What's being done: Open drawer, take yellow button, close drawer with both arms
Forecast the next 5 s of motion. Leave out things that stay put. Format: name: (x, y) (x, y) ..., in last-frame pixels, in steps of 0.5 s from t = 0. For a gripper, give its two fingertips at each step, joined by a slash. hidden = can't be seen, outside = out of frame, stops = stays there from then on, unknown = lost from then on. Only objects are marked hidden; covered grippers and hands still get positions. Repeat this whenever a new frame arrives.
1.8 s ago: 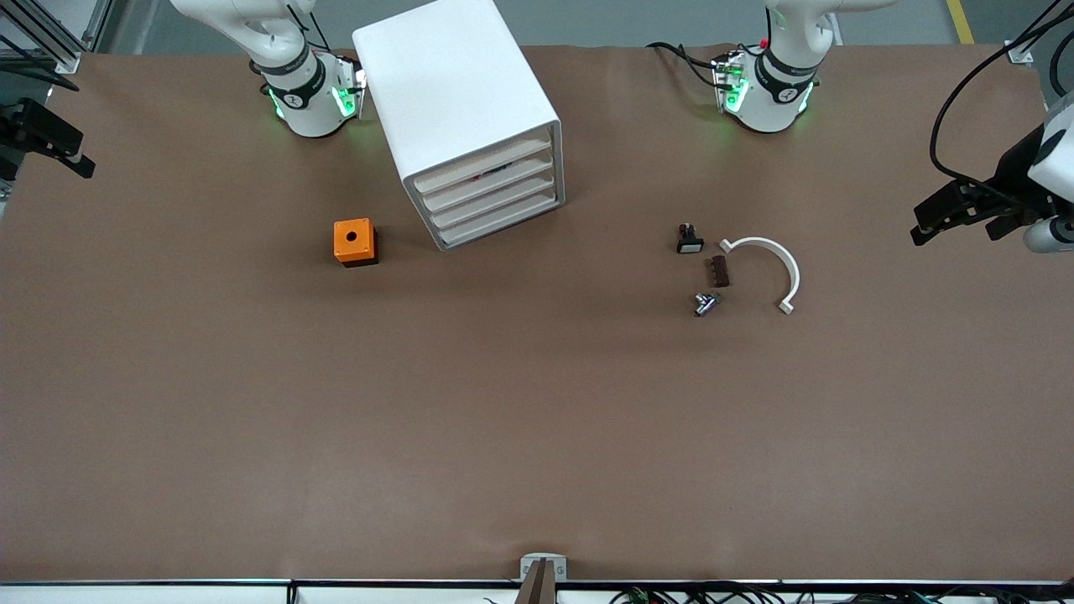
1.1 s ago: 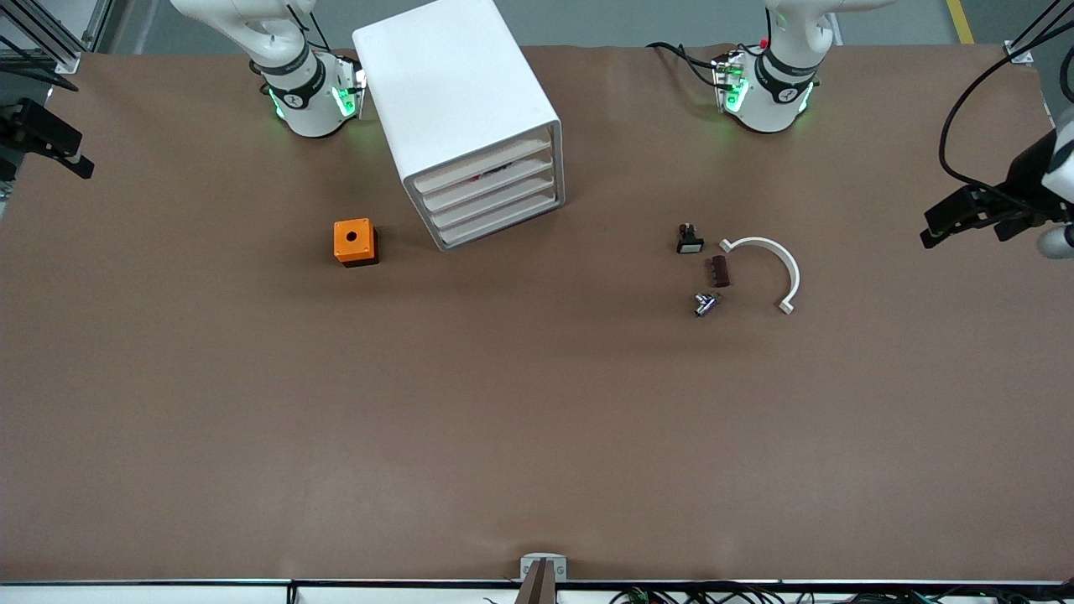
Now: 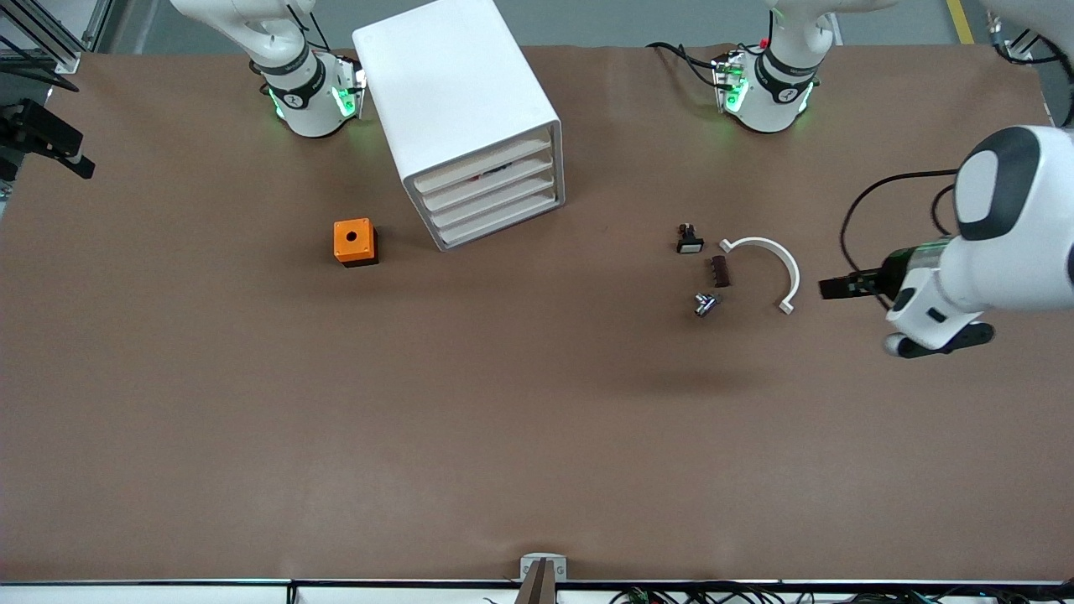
white top drawer: (458, 101) (458, 101) (458, 101) (458, 101) (458, 101) (458, 101) (458, 101) (459, 103) (465, 115) (483, 158) (493, 181)
yellow push button with dark body: hidden hidden hidden hidden hidden hidden hidden hidden hidden (512, 174) (527, 200)
robot's left gripper: (823, 287)/(876, 276) (684, 280)/(721, 240) (599, 256)/(617, 207) (566, 237)/(570, 194) (534, 187)/(536, 162) (530, 165)/(529, 144) (522, 147)/(521, 133) (516, 135)/(515, 130) (522, 150)/(522, 145) (543, 183)/(542, 179) (560, 207)/(560, 203)
robot's right gripper: (17, 175)/(90, 173) (18, 175)/(91, 173) (20, 173)/(92, 171) (19, 174)/(92, 171) (38, 196)/(106, 193) (79, 254)/(139, 254) (88, 255)/(146, 266) (187, 239)/(237, 267) (290, 220)/(334, 256) (411, 190)/(448, 229) (480, 169)/(511, 208)

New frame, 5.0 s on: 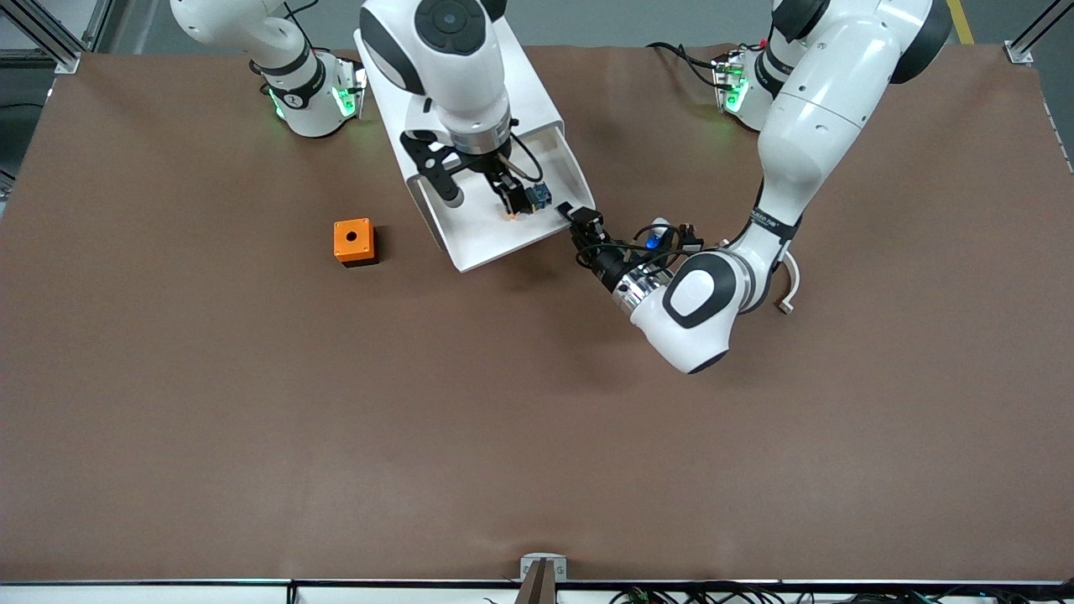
white top drawer: (493, 181) (494, 183) (495, 185) (495, 185) (495, 185) (495, 185) (495, 185) (495, 185) (483, 160) (473, 135) (465, 114)
yellow push button with dark body: (527, 200) (526, 203) (525, 207) (524, 209) (500, 223) (393, 275) (289, 336) (234, 381) (246, 399) (258, 399) (263, 401)
robot's left gripper: (560, 207)/(560, 203) (568, 233)/(572, 210) (571, 268)/(596, 225) (577, 299)/(607, 259) (567, 329)/(600, 293) (549, 325)/(589, 295) (532, 306)/(575, 280) (505, 278)/(548, 255) (485, 248)/(529, 227) (469, 222)/(511, 199) (464, 207)/(502, 182)
robot's right gripper: (479, 170)/(510, 208) (510, 179)/(538, 217) (515, 191)/(541, 225) (522, 203)/(534, 218) (504, 213)/(518, 228) (389, 273)/(410, 283) (278, 332)/(300, 336) (231, 381)/(252, 381) (243, 398)/(262, 397) (254, 400)/(273, 400) (255, 403)/(276, 401)

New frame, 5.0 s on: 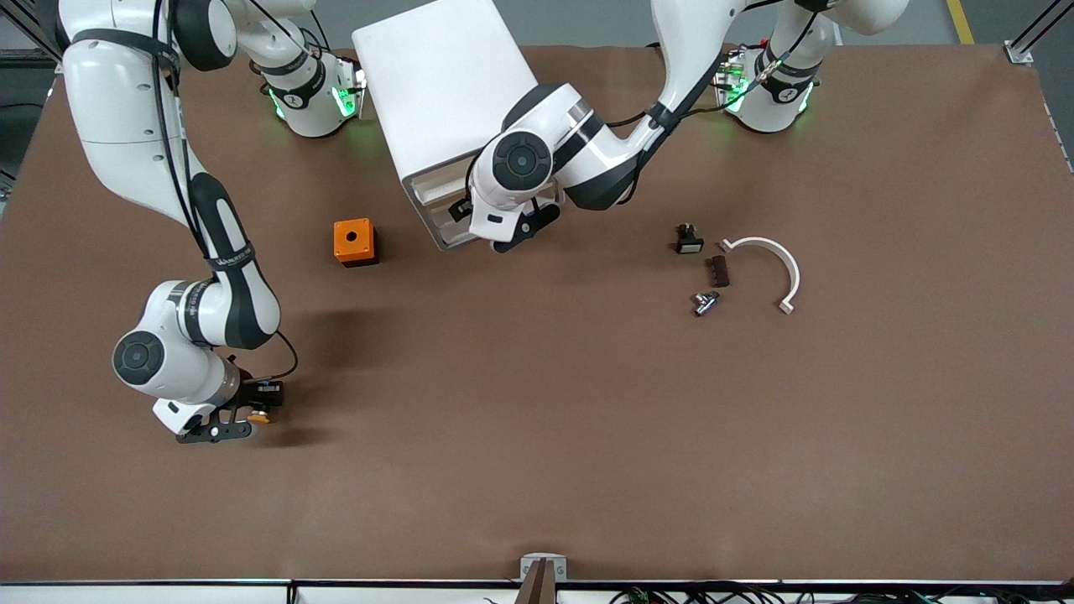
robot's left gripper: (464, 207)/(503, 182) (462, 198)/(499, 171) (462, 199)/(499, 171) (490, 233)/(528, 204) (600, 253)/(648, 225) (713, 272)/(767, 253) (792, 287)/(850, 276) (823, 286)/(883, 276) (869, 254)/(933, 249) (880, 226)/(943, 221) (899, 237)/(965, 233)
robot's right gripper: (256, 403)/(276, 401) (234, 407)/(279, 402) (212, 376)/(260, 375) (153, 315)/(209, 317) (109, 275)/(170, 276) (101, 268)/(164, 270) (85, 263)/(150, 265) (48, 234)/(119, 236) (46, 204)/(118, 208) (42, 184)/(114, 188) (27, 187)/(96, 194)

